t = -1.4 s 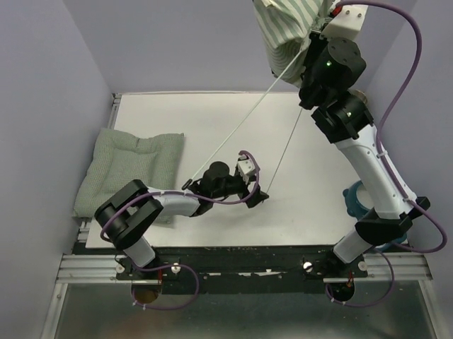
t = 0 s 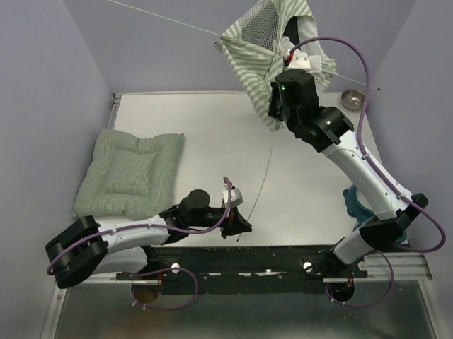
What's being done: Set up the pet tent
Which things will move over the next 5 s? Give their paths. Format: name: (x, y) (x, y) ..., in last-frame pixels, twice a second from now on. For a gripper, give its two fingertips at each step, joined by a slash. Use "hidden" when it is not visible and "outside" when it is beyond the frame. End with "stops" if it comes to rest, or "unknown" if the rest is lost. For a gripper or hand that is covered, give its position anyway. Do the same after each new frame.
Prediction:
green striped pet tent: (276, 57) (262, 79) (248, 101) (236, 117) (231, 110) (227, 103) (223, 99) (224, 101) (224, 101) (222, 98) (222, 97)
robot's left gripper: (253, 227)/(253, 227) (243, 252)/(243, 252) (238, 247)/(238, 247) (245, 224)/(245, 224) (249, 205)/(249, 205) (252, 179)/(252, 179) (248, 153)/(248, 153) (234, 143)/(239, 147) (225, 158)/(233, 163) (233, 184)/(237, 188) (241, 185)/(241, 185)
robot's right gripper: (270, 100)/(271, 100) (252, 130)/(252, 130) (248, 139)/(248, 139) (237, 131)/(244, 130) (233, 128)/(240, 126) (228, 129)/(234, 127) (226, 130)/(226, 130) (226, 134)/(226, 134) (223, 135)/(223, 135) (218, 127)/(218, 127) (217, 125)/(217, 125)

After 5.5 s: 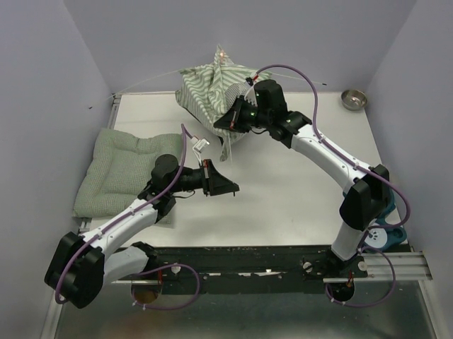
green striped pet tent: (222, 97) (223, 93) (223, 92) (224, 96) (225, 98) (224, 98) (224, 93) (227, 82) (228, 74) stops
robot's left gripper: (240, 188)/(240, 188) (239, 178)/(239, 178) (239, 173)/(239, 173) (237, 161)/(238, 161) (237, 175)/(242, 176) (248, 182)/(249, 183) (247, 171)/(247, 171) (249, 153)/(249, 153) (246, 136)/(246, 136) stops
robot's right gripper: (217, 124)/(217, 124) (217, 124)/(221, 125) (221, 127)/(221, 127) (221, 130)/(221, 130) (219, 134)/(219, 134) (217, 132)/(217, 132) (213, 126)/(222, 128) (220, 124)/(236, 120) (249, 136)/(262, 127) (241, 115)/(255, 104) (221, 104)/(235, 84)

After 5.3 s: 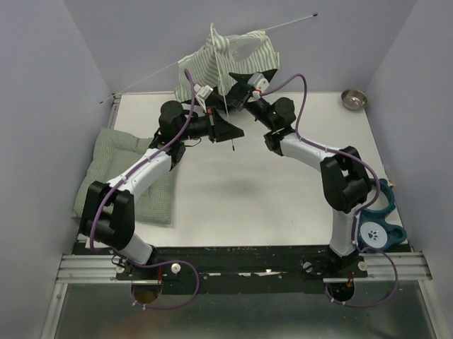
green striped pet tent: (228, 71) (227, 71) (228, 69) (229, 67) (230, 66) (231, 64) (220, 73) (217, 77) (216, 79) stops
robot's left gripper: (243, 132)/(243, 132) (242, 131)/(242, 131) (240, 124)/(240, 124) (241, 115)/(241, 115) (244, 108)/(244, 108) (245, 102)/(245, 102) (247, 96)/(247, 96) (247, 91)/(247, 91) (242, 96)/(242, 96) (241, 100)/(241, 100) (240, 100)/(240, 100)
robot's right gripper: (214, 91)/(229, 73) (219, 87)/(227, 79) (226, 97)/(226, 97) (233, 113)/(233, 113) (236, 117)/(236, 117) (237, 120)/(237, 120) (238, 124)/(238, 124) (238, 131)/(238, 131) (238, 133)/(238, 133) stops

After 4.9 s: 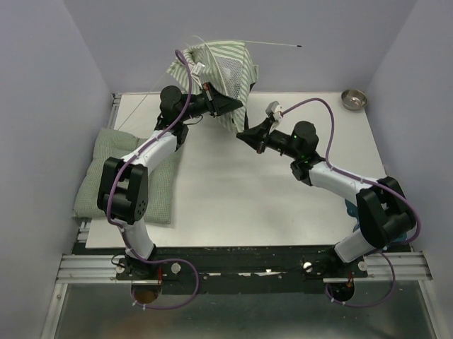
green striped pet tent: (216, 81) (216, 81) (216, 81) (216, 82) (216, 84) (216, 85) (216, 85) (216, 85) (216, 87) (217, 89) (218, 92)
robot's left gripper: (240, 101)/(240, 101) (239, 100)/(239, 100) (239, 102)/(239, 102) (238, 107)/(238, 107) (240, 111)/(240, 111) (238, 116)/(238, 116) (238, 116)/(238, 116) (230, 115)/(236, 116) (224, 106)/(228, 107) (230, 110)/(230, 110) (232, 114)/(232, 114)
robot's right gripper: (237, 135)/(237, 135) (236, 134)/(236, 134) (235, 135)/(235, 135) (233, 136)/(233, 136) (232, 138)/(232, 138) (230, 140)/(232, 137) (227, 137)/(229, 134) (228, 137)/(228, 137) (230, 142)/(230, 142) (230, 144)/(230, 144) (228, 146)/(228, 146)

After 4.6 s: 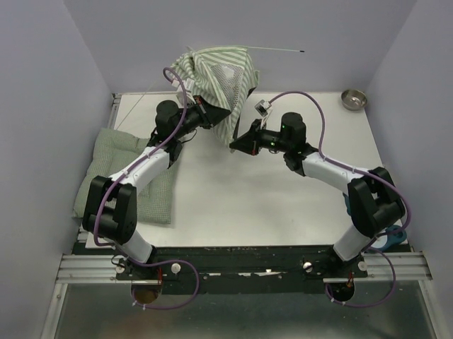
green striped pet tent: (217, 90) (218, 92) (219, 94) (221, 93) (222, 92) (223, 92) (223, 92) (223, 92) (224, 92) (226, 93) (227, 104)
robot's left gripper: (230, 111)/(230, 111) (232, 115)/(232, 115) (233, 119)/(233, 119) (234, 123)/(234, 123) (236, 126)/(236, 126) (236, 127)/(236, 127) (236, 128)/(236, 128) (236, 128)/(236, 128) (236, 127)/(236, 127) (239, 130)/(239, 130) (225, 127)/(239, 136)
robot's right gripper: (229, 145)/(230, 144) (228, 147)/(228, 147) (230, 151)/(230, 150) (229, 149)/(231, 145) (234, 153)/(238, 146) (242, 152)/(245, 147) (240, 155)/(243, 151) (238, 154)/(239, 153) (237, 150)/(237, 150) (237, 148)/(237, 148) (249, 144)/(249, 144)

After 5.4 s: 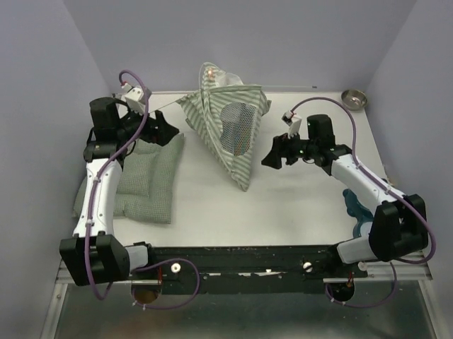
green striped pet tent: (226, 122) (226, 122) (226, 122) (242, 125) (248, 151) (253, 177) (238, 142) (244, 135) (246, 127) (250, 121) (250, 135)
robot's left gripper: (161, 121)/(179, 129) (142, 123)/(163, 126) (149, 133)/(170, 139) (155, 138)/(175, 144) (189, 156)/(205, 166) (221, 175)/(221, 175) (215, 106)/(226, 117) (191, 120)/(200, 127) (192, 85)/(207, 92) (211, 138)/(222, 147) (181, 117)/(198, 125)
robot's right gripper: (262, 162)/(274, 155) (250, 97)/(267, 81) (265, 98)/(274, 84) (288, 148)/(288, 148) (273, 182)/(273, 182) (287, 210)/(287, 210) (266, 186)/(273, 182) (246, 168)/(246, 168) (266, 165)/(266, 165) (268, 149)/(268, 149) (252, 134)/(266, 139)

